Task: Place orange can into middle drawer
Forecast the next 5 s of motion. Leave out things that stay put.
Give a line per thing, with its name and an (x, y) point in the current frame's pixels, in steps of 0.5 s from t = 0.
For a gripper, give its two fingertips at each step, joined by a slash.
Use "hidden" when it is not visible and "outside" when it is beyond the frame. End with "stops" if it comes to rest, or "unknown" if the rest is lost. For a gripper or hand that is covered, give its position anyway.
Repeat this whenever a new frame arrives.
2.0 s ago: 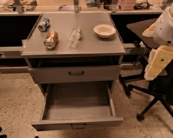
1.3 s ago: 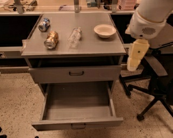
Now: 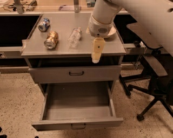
orange can: (51, 40) (51, 40) (51, 40) (51, 40) (51, 40) (51, 40) (51, 40) (51, 40) (51, 40) (45, 38) (40, 37)
robot gripper: (95, 61)/(87, 32) (87, 53)/(78, 23) (76, 42)/(67, 13) (66, 42)/(57, 15) (55, 44)/(47, 19) (54, 46)/(49, 23) (52, 46)/(51, 25) (51, 47)/(52, 28) (50, 48)/(52, 31) (47, 46)/(45, 30) (44, 45)/(37, 29)

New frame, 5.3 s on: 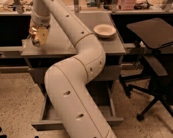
orange can: (36, 36) (34, 38) (31, 39) (28, 42) (24, 44) (25, 31) (23, 30) (27, 41) (38, 53) (47, 63) (51, 70)
robot gripper: (42, 44)/(32, 29) (41, 46)/(29, 30) (39, 47)/(24, 32) (36, 49)/(19, 34) (33, 51)/(14, 37) (36, 41)/(14, 20) (35, 41)/(11, 18) (41, 50)/(14, 32) (52, 60)/(24, 46) (61, 68)/(33, 55) (65, 73)/(36, 64)

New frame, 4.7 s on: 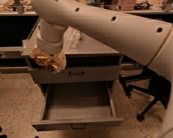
orange can: (48, 64) (53, 73) (61, 81) (69, 89) (77, 97) (84, 102) (85, 101) (82, 99) (80, 98) (78, 98) (79, 101)
robot gripper: (61, 69)/(33, 56) (67, 76)/(38, 69) (74, 83)/(46, 78) (81, 90)/(55, 87) (89, 97)/(65, 95) (95, 102)/(73, 101) (96, 101)/(74, 101) (92, 99)/(71, 99) (90, 97)/(70, 97) (87, 97)/(69, 97) (88, 100)/(69, 100)

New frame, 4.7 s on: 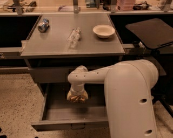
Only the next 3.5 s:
orange can: (78, 99) (79, 102) (80, 103) (80, 105) (79, 106) (81, 107) (81, 108) (80, 108)
robot gripper: (87, 99)/(68, 99) (88, 101)/(70, 101) (89, 103)/(70, 103) (89, 104)/(70, 104) (89, 106)/(70, 105) (90, 106)/(71, 106) (89, 107)/(71, 108) (89, 108)/(71, 108)

